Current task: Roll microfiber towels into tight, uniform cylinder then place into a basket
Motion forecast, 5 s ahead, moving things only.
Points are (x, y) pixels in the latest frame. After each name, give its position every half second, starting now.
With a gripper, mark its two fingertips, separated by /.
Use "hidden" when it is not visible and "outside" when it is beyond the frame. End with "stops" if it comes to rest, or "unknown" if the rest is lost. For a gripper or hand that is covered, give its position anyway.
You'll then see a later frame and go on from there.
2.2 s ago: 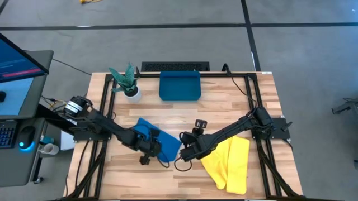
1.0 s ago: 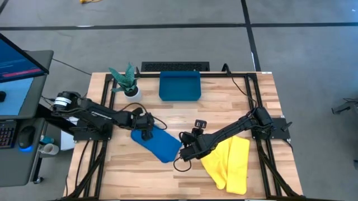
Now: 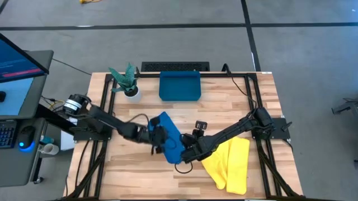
blue microfiber towel: (167, 138) (167, 138) (161, 132) stops
robot's left gripper: (169, 132)/(170, 137) (169, 142)/(170, 146) (160, 136)/(160, 140) (158, 137)/(158, 141) (152, 153)/(152, 157) (153, 152)/(152, 157) (155, 153)/(154, 161) (156, 152)/(155, 159) (155, 150)/(155, 157) (155, 148)/(155, 153) (155, 149)/(155, 149)
robot's right gripper: (193, 134)/(194, 131) (194, 132)/(195, 129) (194, 132)/(194, 129) (194, 134)/(194, 131) (191, 146)/(191, 142) (180, 155)/(179, 151) (176, 155)/(175, 152) (174, 155)/(172, 150) (174, 156)/(171, 149) (174, 154)/(172, 147) (175, 148)/(174, 146)

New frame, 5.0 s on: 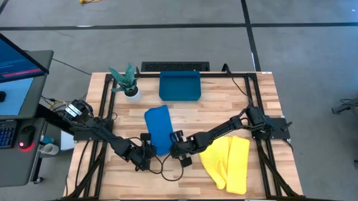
blue microfiber towel: (160, 131) (159, 131) (160, 140) stops
robot's left gripper: (155, 149)/(155, 149) (156, 152)/(156, 152) (152, 156)/(152, 156) (149, 148)/(149, 148) (149, 137)/(149, 137) (150, 137)/(150, 137) (150, 136)/(151, 139) (150, 138)/(150, 142) (152, 152)/(152, 157) (152, 157)/(151, 162) (152, 157)/(151, 162)
robot's right gripper: (175, 148)/(174, 146) (177, 147)/(177, 147) (175, 160)/(175, 160) (172, 152)/(172, 151) (172, 138)/(172, 137) (171, 136)/(171, 135) (169, 134)/(170, 130) (172, 139)/(174, 131) (180, 142)/(180, 136) (194, 130)/(194, 126) (201, 128)/(201, 124)

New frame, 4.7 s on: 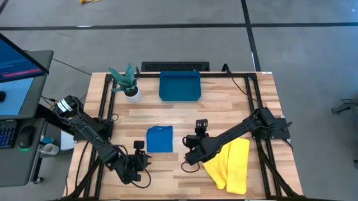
blue microfiber towel: (160, 139) (160, 139) (160, 139) (160, 139) (160, 139) (160, 139) (161, 138) (162, 138) (164, 142) (166, 149) (166, 152)
robot's left gripper: (152, 158)/(151, 163) (152, 156)/(152, 162) (153, 154)/(153, 162) (152, 150)/(152, 157) (151, 146)/(152, 153) (151, 146)/(152, 152) (153, 146)/(154, 153) (155, 146)/(157, 152) (156, 151)/(157, 153) (156, 162)/(156, 163) (156, 164)/(156, 165)
robot's right gripper: (197, 129)/(197, 126) (194, 131)/(195, 127) (177, 152)/(176, 148) (170, 157)/(168, 152) (170, 155)/(168, 149) (170, 152)/(169, 146) (172, 152)/(170, 146) (173, 148)/(173, 143) (176, 149)/(176, 148) (179, 162)/(179, 162) (179, 164)/(179, 164)

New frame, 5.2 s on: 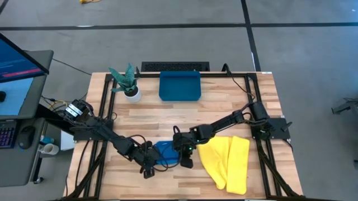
blue microfiber towel: (166, 152) (165, 148) (164, 143) (164, 142) (163, 141) (163, 140) stops
robot's left gripper: (156, 164)/(156, 164) (155, 159)/(156, 160) (155, 155)/(155, 156) (154, 153)/(155, 156) (155, 154)/(156, 157) (159, 152)/(159, 156) (156, 148)/(157, 151) (153, 145)/(154, 148) stops
robot's right gripper: (179, 163)/(179, 162) (177, 159)/(177, 159) (176, 151)/(176, 151) (175, 149)/(175, 148) (174, 148)/(174, 147) (174, 148)/(174, 147) (174, 148)/(174, 147) (174, 149)/(174, 147) (173, 149)/(174, 145) (177, 148)/(178, 143) (180, 161)/(177, 155)

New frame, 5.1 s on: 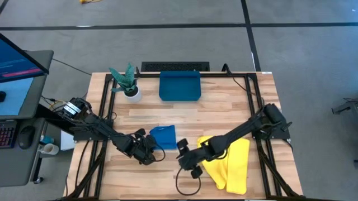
robot's right gripper: (179, 164)/(176, 158) (174, 154)/(172, 148) (172, 148)/(171, 143) (173, 145)/(172, 140) (176, 145)/(175, 139) (175, 153)/(173, 145) (173, 150)/(171, 144) (172, 146)/(172, 141) (176, 144)/(175, 138) (172, 153)/(171, 148) (172, 147)/(171, 142)

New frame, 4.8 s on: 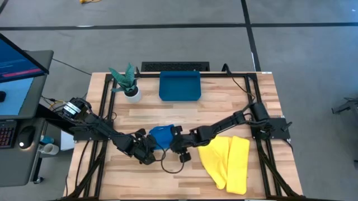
blue microfiber towel: (163, 137) (163, 137) (163, 137) (162, 137) (162, 137) (162, 137) (162, 137) (162, 137) (162, 138) (163, 140) (165, 149)
robot's left gripper: (153, 145)/(154, 148) (153, 145)/(154, 148) (153, 145)/(154, 148) (152, 145)/(153, 148) (152, 144)/(154, 148) (153, 145)/(154, 153) (157, 147)/(157, 156) (157, 144)/(158, 152) (155, 140)/(156, 147) (155, 147)/(155, 148) (155, 162)/(155, 163)
robot's right gripper: (172, 149)/(171, 143) (172, 147)/(171, 142) (172, 152)/(170, 147) (171, 148)/(170, 143) (171, 146)/(171, 142) (171, 144)/(171, 142) (171, 144)/(171, 143) (172, 144)/(171, 143) (173, 148)/(173, 147) (174, 151)/(174, 149) (177, 160)/(176, 159)

